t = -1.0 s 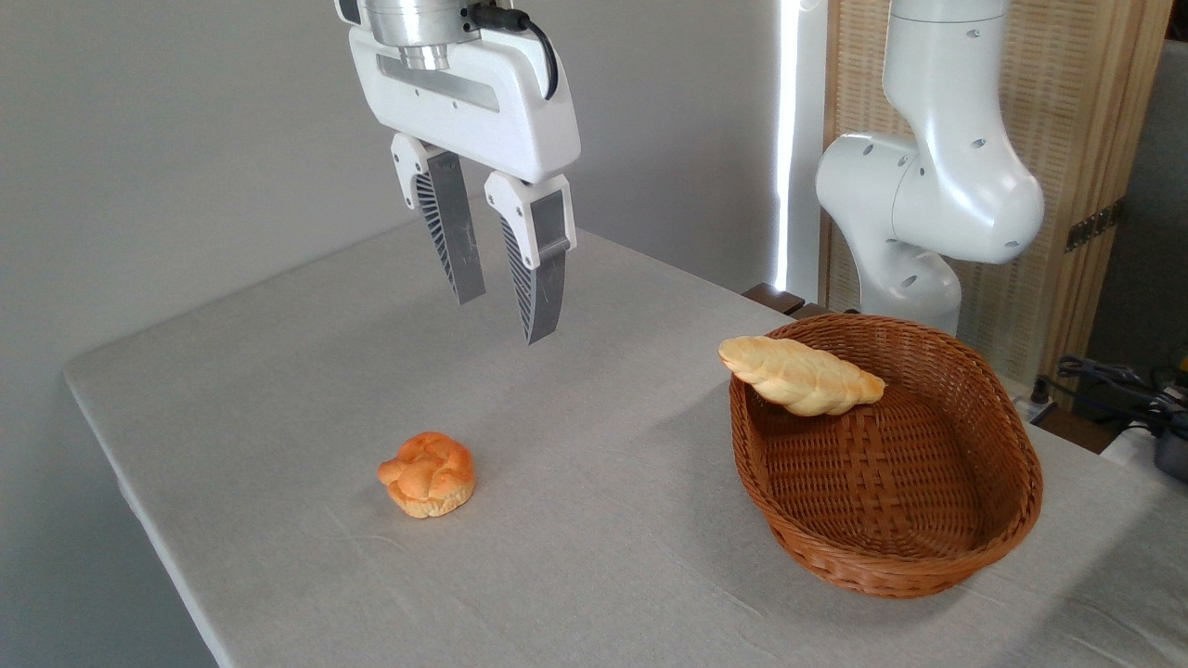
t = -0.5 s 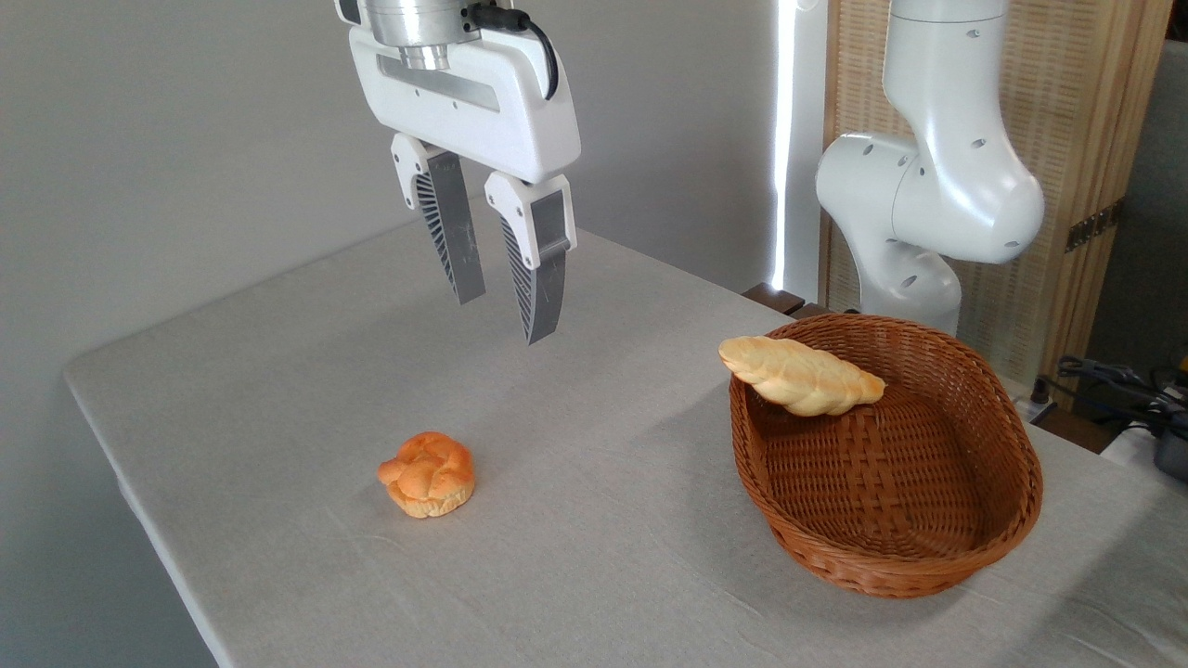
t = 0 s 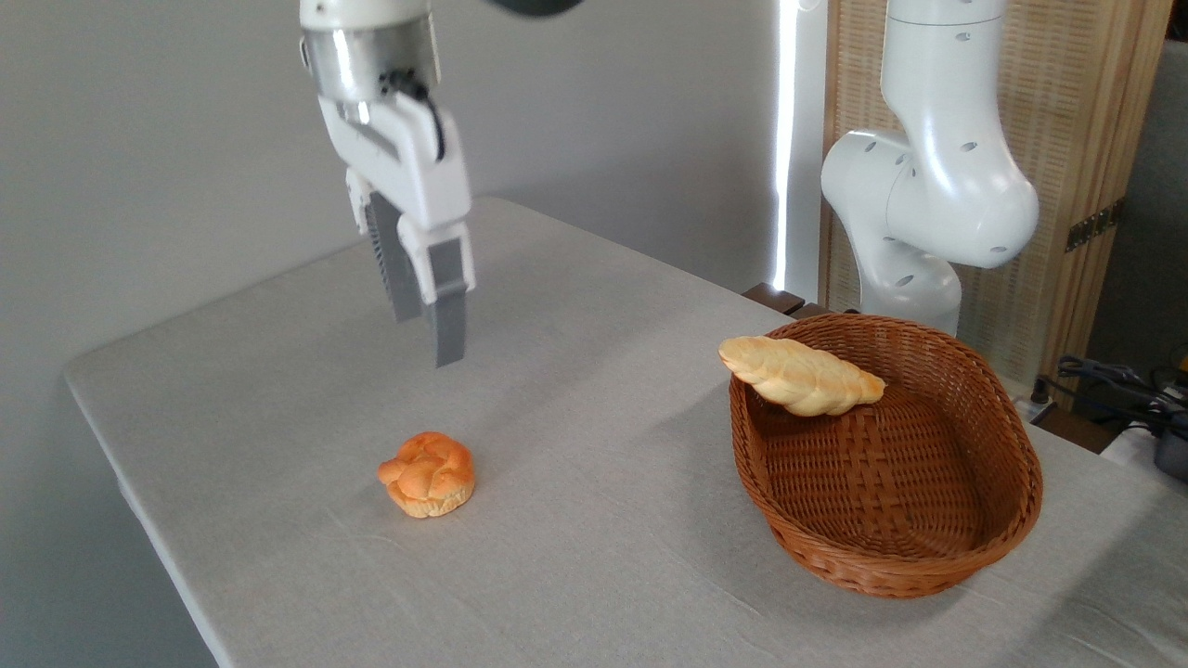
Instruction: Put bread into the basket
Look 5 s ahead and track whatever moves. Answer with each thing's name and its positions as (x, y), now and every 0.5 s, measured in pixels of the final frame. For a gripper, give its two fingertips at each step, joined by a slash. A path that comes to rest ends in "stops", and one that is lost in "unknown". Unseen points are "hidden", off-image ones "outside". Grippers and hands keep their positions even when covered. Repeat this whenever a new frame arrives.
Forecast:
round orange bread roll: (429, 475) (429, 475) (429, 476) (427, 475) (435, 454) (552, 390) (811, 386) (836, 443) (846, 463) stops
white gripper with gray fingers: (408, 317)/(449, 364) (416, 416)/(445, 462) (419, 434)/(441, 474) (421, 449)/(436, 480) (434, 435)/(440, 446) (549, 365)/(556, 378) (808, 361)/(819, 374) (837, 422)/(846, 437) (841, 434)/(857, 459) (797, 399)/(821, 446) (654, 333)/(694, 394)

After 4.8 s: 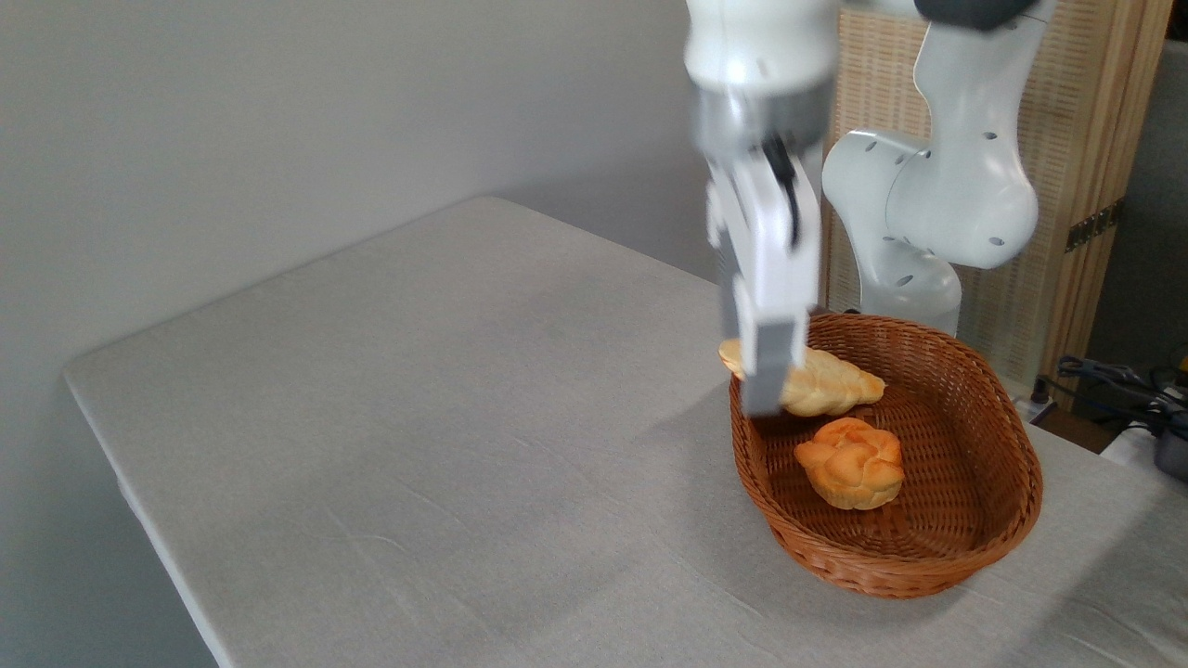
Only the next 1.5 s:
white gripper with gray fingers: (733, 347)/(761, 416) (534, 313)/(594, 363) (453, 307)/(524, 348) (459, 317)/(529, 358)

